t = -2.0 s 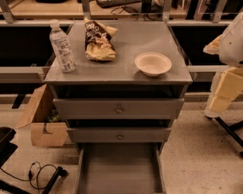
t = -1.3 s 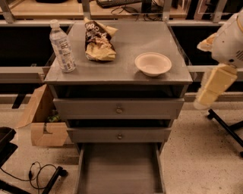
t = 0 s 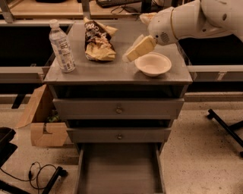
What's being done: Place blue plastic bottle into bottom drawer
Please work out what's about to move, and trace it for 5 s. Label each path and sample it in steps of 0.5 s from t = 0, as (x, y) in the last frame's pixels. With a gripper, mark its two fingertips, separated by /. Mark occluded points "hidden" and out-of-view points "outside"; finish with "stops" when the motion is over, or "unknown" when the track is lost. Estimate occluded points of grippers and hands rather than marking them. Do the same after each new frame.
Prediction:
clear plastic water bottle: (62, 47) (62, 47) (62, 47) (62, 47) (62, 47) (62, 47) (62, 47) (62, 46) (61, 44) (60, 41) (59, 38)
robot gripper with yellow fingers: (125, 59)/(140, 17) (115, 57)/(131, 20) (104, 55)/(122, 22) (85, 54)/(103, 26) (71, 53)/(90, 24) (60, 52)/(78, 24) (51, 53)/(66, 31) (52, 49)/(61, 34) (51, 46)/(59, 33) (49, 43)/(58, 29) (47, 41)/(57, 26)

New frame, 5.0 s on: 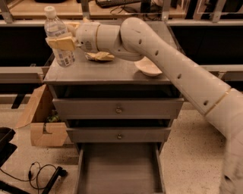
clear plastic water bottle: (59, 38) (61, 49) (69, 85) (79, 122) (84, 134) (86, 133) (86, 137) (93, 145) (103, 150) (106, 152) (106, 155)
robot gripper with yellow fingers: (47, 41)/(57, 26) (47, 53)/(58, 35) (56, 89)/(67, 71) (68, 126)/(78, 108) (75, 138)/(84, 121) (77, 136)/(87, 121) (77, 140)/(87, 126) (85, 147)/(93, 134) (97, 153)/(104, 140) (101, 155)/(106, 142) (102, 158)/(106, 145)

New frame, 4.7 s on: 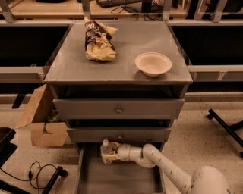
clear plastic water bottle: (107, 153) (106, 156) (106, 158) (106, 161) (107, 164) stops
robot gripper with yellow fingers: (102, 156)/(106, 143) (102, 159)/(105, 146) (101, 163)/(105, 149) (102, 166)/(105, 152) (103, 168)/(105, 155) (103, 170)/(105, 156) (103, 169)/(105, 155) (103, 174)/(106, 151) (106, 180)/(109, 148) (112, 178)/(117, 146) (126, 175)/(133, 143)

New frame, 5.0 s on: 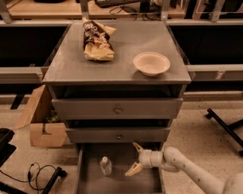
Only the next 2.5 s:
robot gripper with yellow fingers: (126, 175)/(133, 143) (130, 171)/(140, 139) (134, 168)/(148, 135) (137, 164)/(154, 132) (138, 163)/(156, 131) (150, 165)/(165, 129)

